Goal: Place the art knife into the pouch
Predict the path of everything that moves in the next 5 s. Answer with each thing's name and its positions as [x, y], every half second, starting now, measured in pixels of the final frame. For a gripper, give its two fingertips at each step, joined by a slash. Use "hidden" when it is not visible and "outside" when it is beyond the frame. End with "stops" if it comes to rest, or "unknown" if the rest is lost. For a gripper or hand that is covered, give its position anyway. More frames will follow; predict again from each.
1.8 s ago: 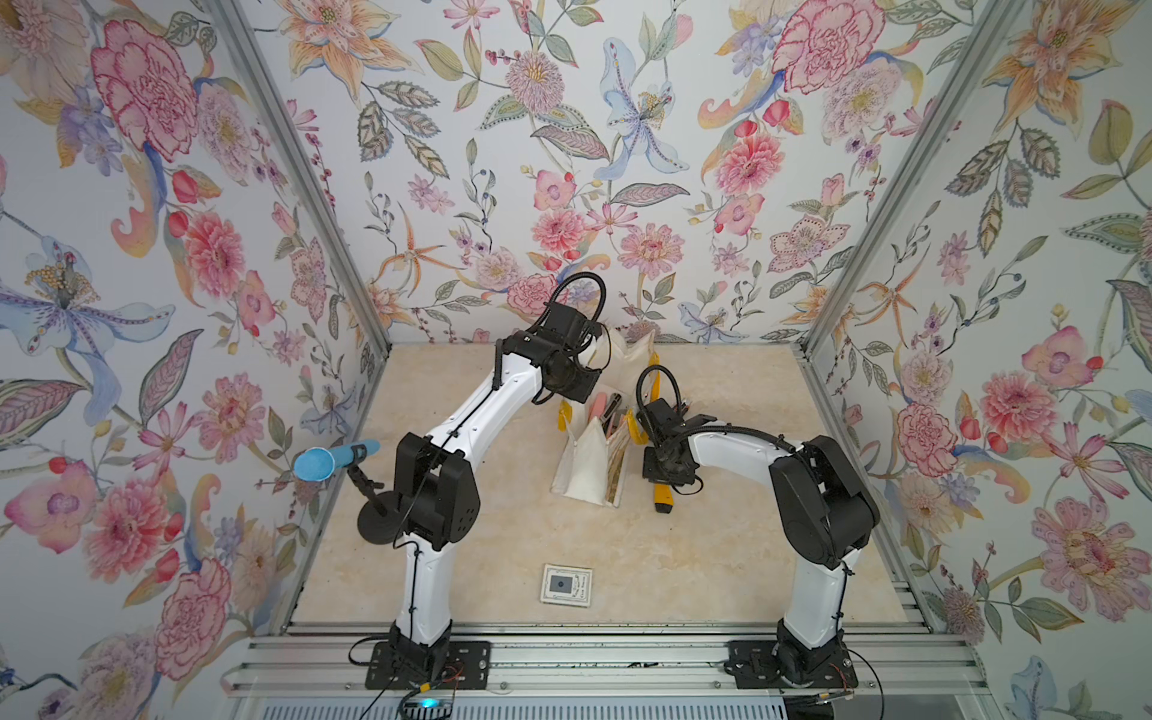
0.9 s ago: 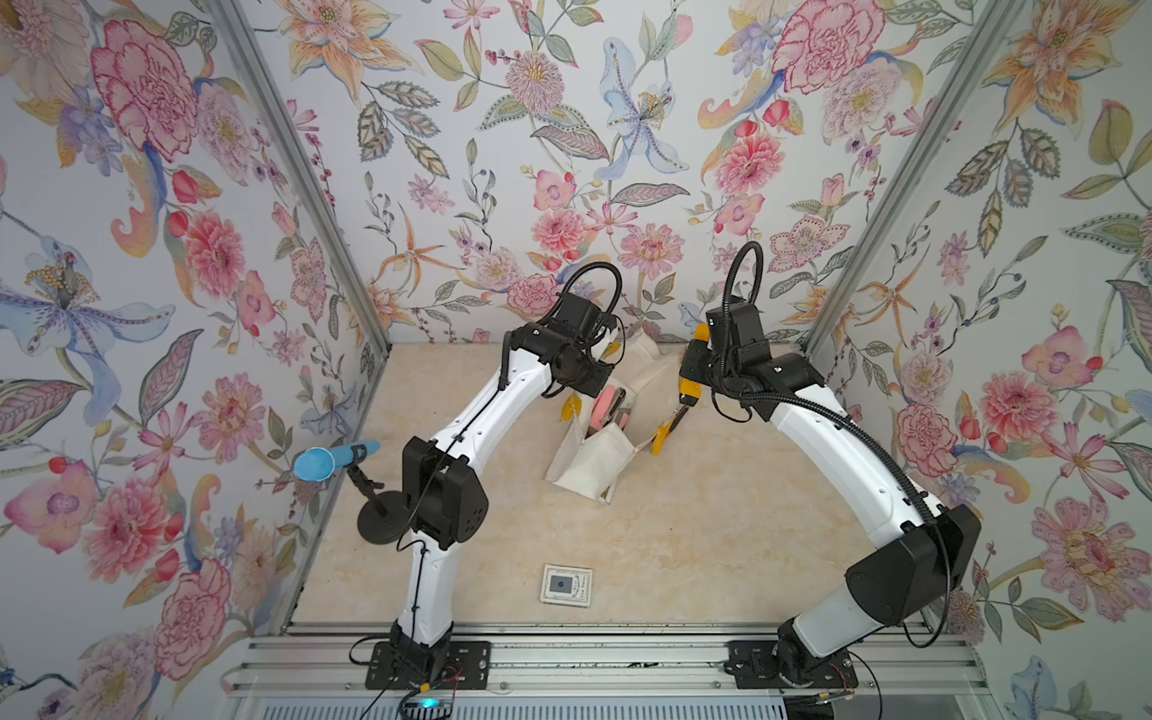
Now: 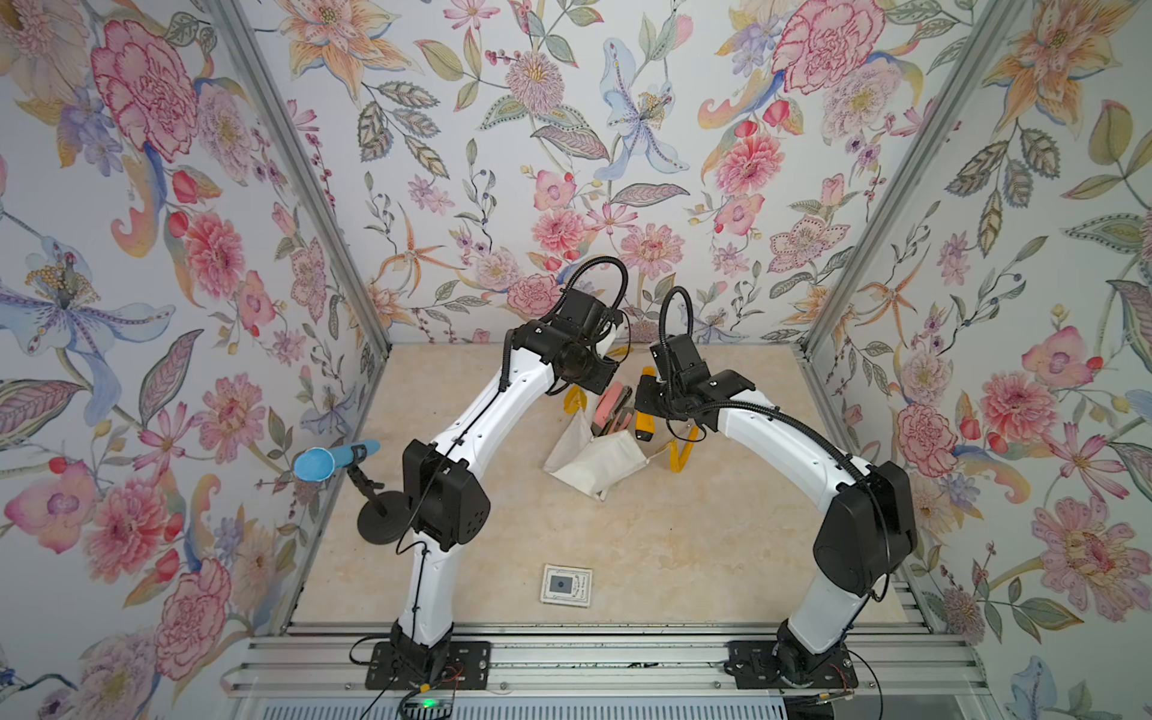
cream printed pouch with yellow handles: [616, 423] [616, 423] [616, 423] [616, 423] [613, 420] [594, 417] [583, 416] stops
yellow art knife: [646, 403] [642, 412] [633, 419] [621, 422] [616, 419] [591, 416] [577, 416] stops
red and black art knife: hidden hidden hidden hidden [670, 421] [670, 421] [668, 421] [668, 421] [671, 424] [675, 429] [683, 372]
robot's left gripper: [603, 376]/[604, 376] [601, 375]/[602, 376] [600, 375]/[601, 376] [598, 375]/[599, 376] [589, 372]/[590, 372] [564, 368]/[565, 368] stops
robot's right gripper: [638, 397]/[649, 400] [633, 403]/[644, 406] [625, 403]/[650, 410] [628, 362]/[658, 372] [703, 340]/[735, 359] [684, 400]/[711, 417] [669, 398]/[695, 415] [657, 408]/[684, 423] [665, 422]/[684, 430] [671, 426]/[684, 432] [681, 367]/[696, 374]

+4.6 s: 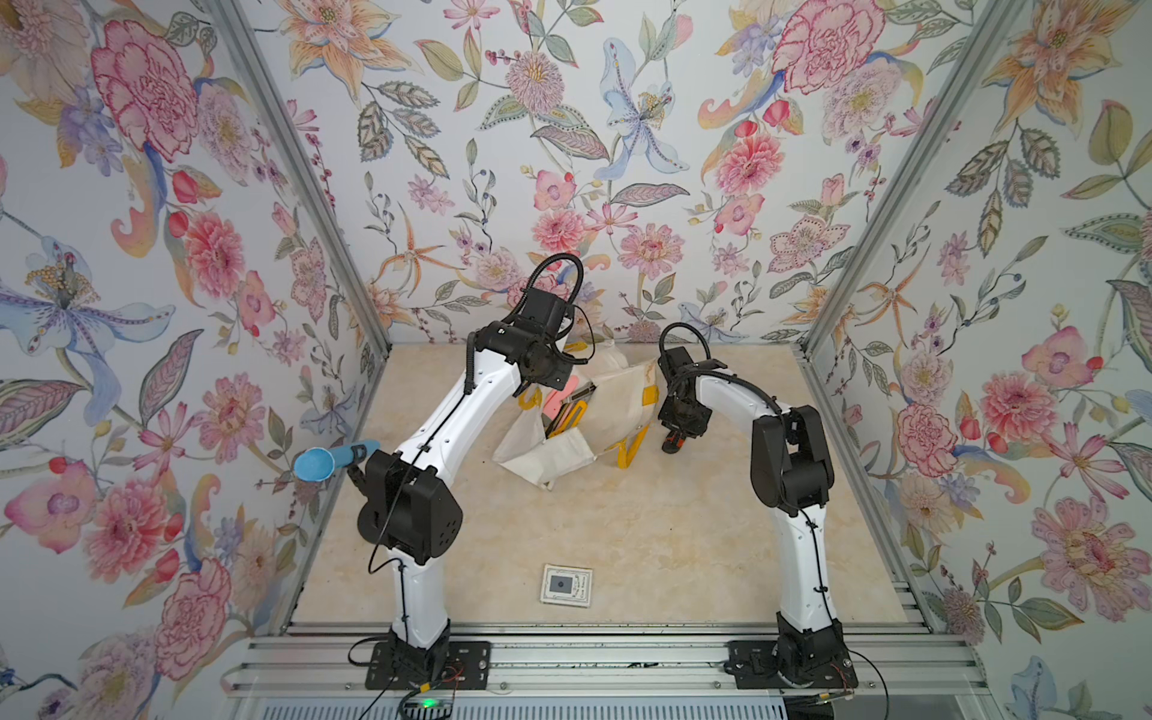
cream printed pouch with yellow handles: [580, 416] [580, 416] [579, 417] [578, 419] [578, 419] [580, 416] [581, 412] [583, 411] [587, 408] [605, 419] [612, 445]
yellow art knife: [571, 418] [571, 418] [571, 418] [574, 418] [575, 417] [578, 415] [580, 412] [583, 411] [593, 409] hidden hidden
red and black art knife: [677, 430] [674, 367] [626, 370] [594, 394] [585, 408] [584, 415] [585, 414] [588, 413] [599, 411] hidden hidden
robot's left gripper: [553, 369]/[554, 370] [557, 369]/[558, 370] [560, 370]/[561, 371] [562, 371]/[563, 372] [562, 371]/[563, 371] [563, 372]/[564, 372] [564, 370]/[565, 370] [566, 370]/[567, 370] [570, 366]/[571, 366] [579, 361]/[589, 366] [606, 376]/[611, 379]
robot's right gripper: [673, 427]/[687, 433] [677, 350]/[692, 357] [617, 370]/[632, 375] [585, 394]/[599, 398] [585, 393]/[609, 401] [614, 366]/[641, 377] [650, 352]/[674, 360] [642, 377]/[662, 382] [648, 374]/[650, 375] [659, 391]/[661, 392] [668, 440]/[671, 443]

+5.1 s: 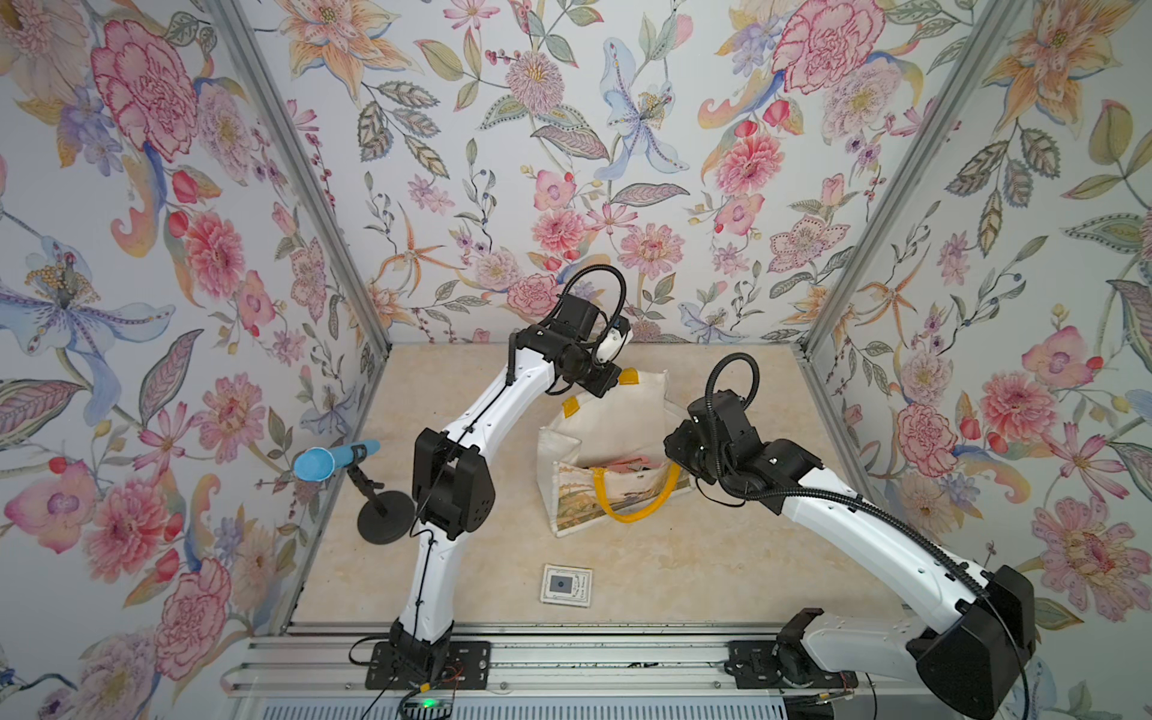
robot's left gripper: [615, 383]/[617, 383] [651, 401]/[652, 402] [648, 421]/[652, 426] [643, 421]/[655, 438] [629, 420]/[646, 441] [627, 420]/[645, 445] [596, 347]/[622, 371] [616, 386]/[635, 404] [627, 407]/[641, 420] [623, 407]/[639, 421] [599, 366]/[622, 384]
robot's right gripper: [665, 440]/[675, 447] [667, 439]/[673, 444] [685, 421]/[691, 429] [679, 408]/[691, 428] [674, 406]/[686, 424] [672, 403]/[686, 424] [685, 395]/[702, 426] [683, 411]/[699, 446] [665, 390]/[679, 423] [653, 375]/[667, 408] [649, 374]/[664, 407]

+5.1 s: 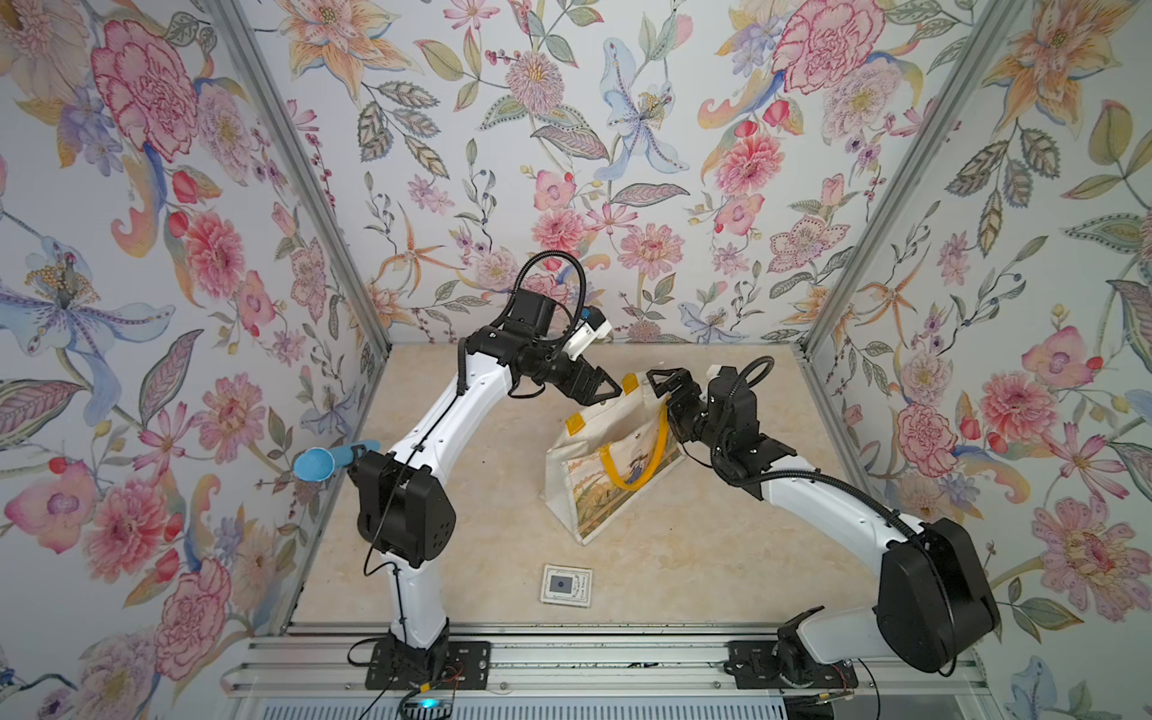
robot's left gripper: [596, 374]/[620, 393] [612, 403]/[635, 421] [629, 414]/[650, 434] [636, 419]/[648, 432] [636, 422]/[639, 425] [649, 439]/[651, 442] [644, 436]/[646, 440] [643, 436]/[645, 440] [640, 433]/[642, 437] [602, 411]/[622, 441] [581, 425]/[610, 465]
robot's right gripper: [649, 373]/[663, 406] [642, 372]/[657, 405] [638, 370]/[653, 403] [642, 376]/[659, 410] [657, 373]/[678, 408] [653, 344]/[677, 378] [657, 378]/[688, 407] [643, 388]/[673, 410] [662, 398]/[664, 400] [668, 394]/[671, 396] [670, 392]/[673, 394]

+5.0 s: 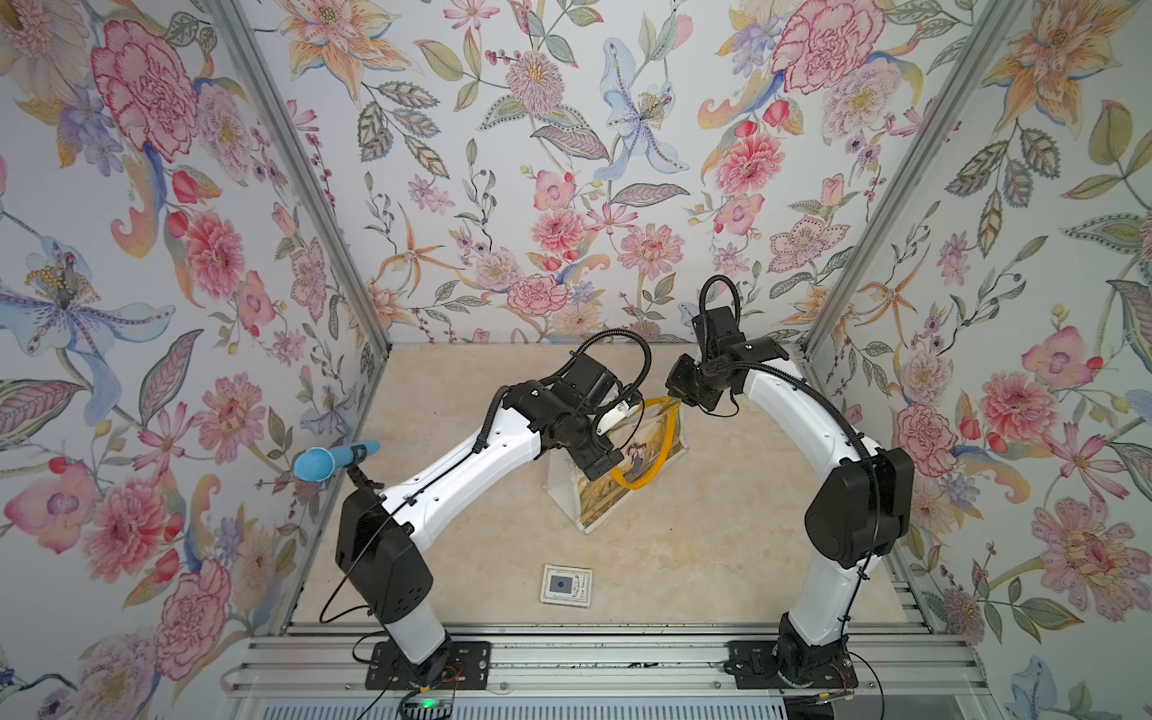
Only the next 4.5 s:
cream printed pouch with yellow handles: [614, 461] [621, 452] [642, 426] [649, 431] [644, 455] stops
robot's left gripper: [582, 422]/[611, 462] [590, 442]/[592, 445] [608, 386]/[610, 389] [604, 417]/[606, 420] [578, 406]/[608, 439] [553, 344]/[597, 375] [411, 454]/[462, 453] [386, 472]/[435, 459] [391, 451]/[440, 440] [391, 451]/[440, 440]
robot's right gripper: [670, 392]/[673, 394] [678, 391]/[681, 394] [722, 374]/[724, 377] [715, 410]/[717, 413] [697, 407]/[708, 428] [714, 345]/[744, 384] [784, 388]/[838, 410] [797, 447]/[847, 470] [756, 451]/[803, 463] [742, 444]/[789, 450]

